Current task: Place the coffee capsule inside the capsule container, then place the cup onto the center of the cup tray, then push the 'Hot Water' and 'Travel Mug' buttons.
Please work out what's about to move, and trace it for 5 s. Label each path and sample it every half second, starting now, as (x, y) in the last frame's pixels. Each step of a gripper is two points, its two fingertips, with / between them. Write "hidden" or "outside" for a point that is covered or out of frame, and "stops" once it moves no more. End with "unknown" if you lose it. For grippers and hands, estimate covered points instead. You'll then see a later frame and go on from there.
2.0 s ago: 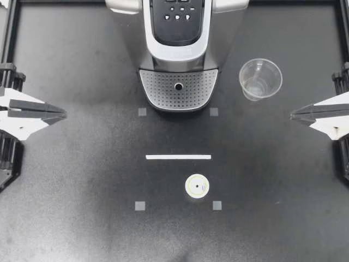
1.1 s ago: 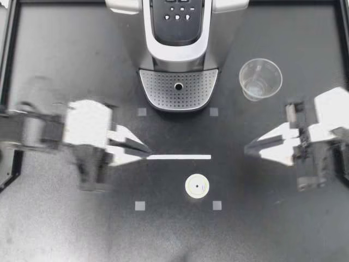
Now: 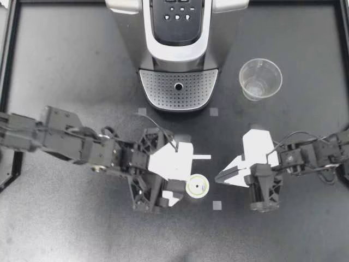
white coffee capsule: (197, 187) (197, 187) (197, 187) (196, 186) (196, 186) (196, 186) (176, 181) (166, 178) stops
coffee machine lid with silver handle: (177, 28) (177, 28) (177, 28) (177, 28) (177, 28) (177, 28) (177, 28) (177, 28) (177, 27) (177, 24) (177, 17)
robot's left gripper: (188, 162)/(184, 202) (195, 170)/(189, 209) (199, 171)/(194, 209) (202, 170)/(197, 208) (202, 172)/(197, 206) (202, 176)/(199, 200) (178, 172)/(176, 196) (170, 168)/(168, 193) stops
robot's right gripper: (219, 178)/(219, 177) (215, 184)/(215, 182) (211, 187)/(211, 186) (212, 187)/(212, 186) (209, 188)/(209, 187) (210, 186)/(210, 185) (214, 121)/(214, 120) (201, 76)/(202, 74) (192, 59)/(193, 58) (195, 46)/(195, 45) (197, 9)/(197, 8)

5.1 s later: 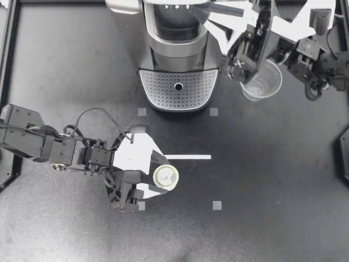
white coffee capsule: (166, 177) (170, 176) (175, 175) (185, 152) (182, 86) (176, 61) (173, 58) (176, 55) (179, 54) (178, 52) (177, 50)
coffee machine lid with silver handle: (177, 15) (177, 12) (177, 9) stops
robot's left gripper: (171, 167)/(168, 193) (171, 167)/(168, 193) (174, 167)/(171, 192) (193, 143)/(187, 174) (183, 64)/(178, 99) (178, 48)/(176, 80) (176, 47)/(174, 78) (179, 39)/(177, 70) (182, 31)/(180, 74) (178, 27)/(177, 74) (175, 35)/(175, 83)
robot's right gripper: (197, 5)/(198, 4) outside outside outside outside outside outside outside outside stops

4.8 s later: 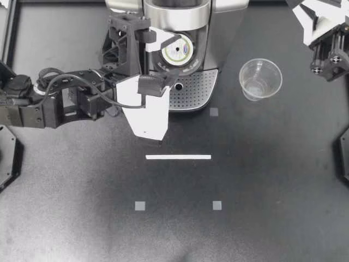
coffee machine lid with silver handle: (177, 8) (177, 8) (177, 8) (177, 9) (177, 14) (177, 18) (177, 24) (177, 28) stops
robot's left gripper: (178, 29)/(177, 77) (156, 61)/(162, 112) (129, 108)/(129, 156) (123, 108)/(122, 156) (122, 105)/(122, 153) (123, 105)/(122, 154) (123, 105)/(122, 153) (123, 105)/(122, 153) (122, 106)/(122, 154) (122, 108)/(122, 156) (123, 109)/(122, 156)
robot's right gripper: outside outside outside outside outside outside (205, 4)/(205, 3) (213, 12)/(213, 11) (269, 67)/(269, 67) (293, 75)/(294, 75) (286, 84)/(296, 85)

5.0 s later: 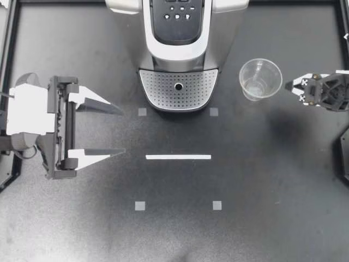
clear plastic cup: (260, 80) (260, 80) (260, 80) (258, 83) (229, 81) (208, 78) (191, 74) (184, 75) stops
robot's left gripper: (123, 109)/(122, 156) (122, 110)/(122, 157) (122, 111)/(121, 157) (121, 111)/(121, 158) (121, 112)/(120, 158) (120, 112)/(120, 158) (117, 113)/(117, 159) (114, 113)/(113, 159) (114, 115)/(112, 161) (114, 115)/(112, 161) (117, 120)/(116, 164)
robot's right gripper: (286, 84)/(296, 85) (279, 77)/(292, 78) (275, 78)/(288, 79) (282, 77)/(283, 77) (252, 76)/(253, 76) (220, 70)/(221, 70) (209, 68)/(210, 68) (204, 69)/(205, 69) (198, 69)/(212, 71) (210, 67)/(223, 69) (221, 111)/(229, 98)

